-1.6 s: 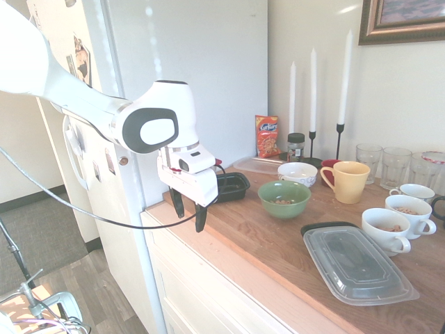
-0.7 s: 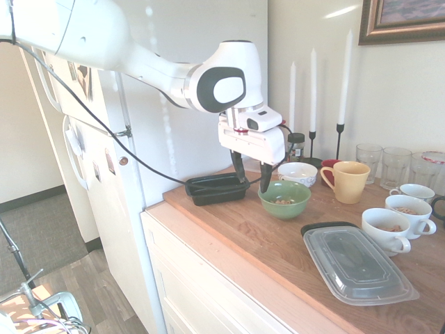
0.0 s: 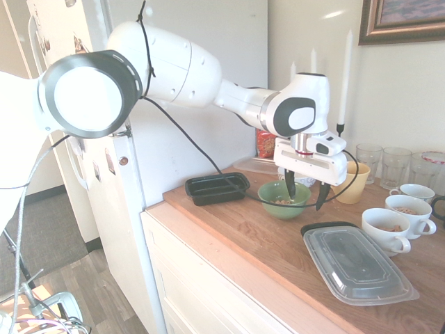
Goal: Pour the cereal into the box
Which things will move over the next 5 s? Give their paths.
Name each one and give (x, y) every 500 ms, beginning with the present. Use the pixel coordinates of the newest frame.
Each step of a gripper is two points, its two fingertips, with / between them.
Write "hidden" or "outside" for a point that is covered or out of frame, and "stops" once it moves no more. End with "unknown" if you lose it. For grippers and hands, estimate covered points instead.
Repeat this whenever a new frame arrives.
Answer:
green bowl: (284, 199) (285, 199) (285, 199) (287, 198) (290, 196) (293, 190) (282, 178) (248, 162) (240, 169) (237, 170) (234, 168)
gripper: (318, 206)/(294, 196) (320, 212)/(297, 201) (318, 212)/(296, 201) (311, 212)/(300, 206) (310, 210)/(306, 208) (314, 200)/(312, 199) (313, 178)/(311, 178) (268, 156)/(267, 156) (254, 163)/(253, 164) (249, 161)/(249, 162) (243, 153)/(242, 154)

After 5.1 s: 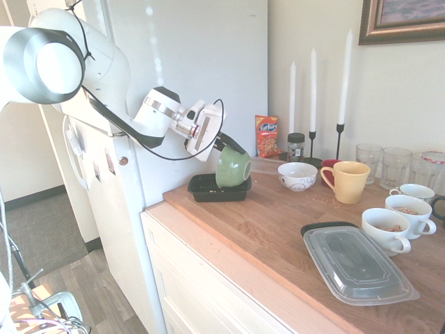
green bowl: (233, 168) (236, 167) (238, 166) (238, 165) (239, 152) (248, 170) (254, 182) (263, 192) (275, 203) stops
gripper: (242, 151)/(242, 152) (246, 153)/(246, 154) (242, 144)/(242, 146) (240, 142)/(240, 143) (247, 133)/(246, 134) (270, 165)/(269, 165) (274, 196)/(273, 196) (283, 215)/(282, 214) (291, 220)/(289, 219) (290, 224)/(286, 220) (299, 221)/(287, 212)

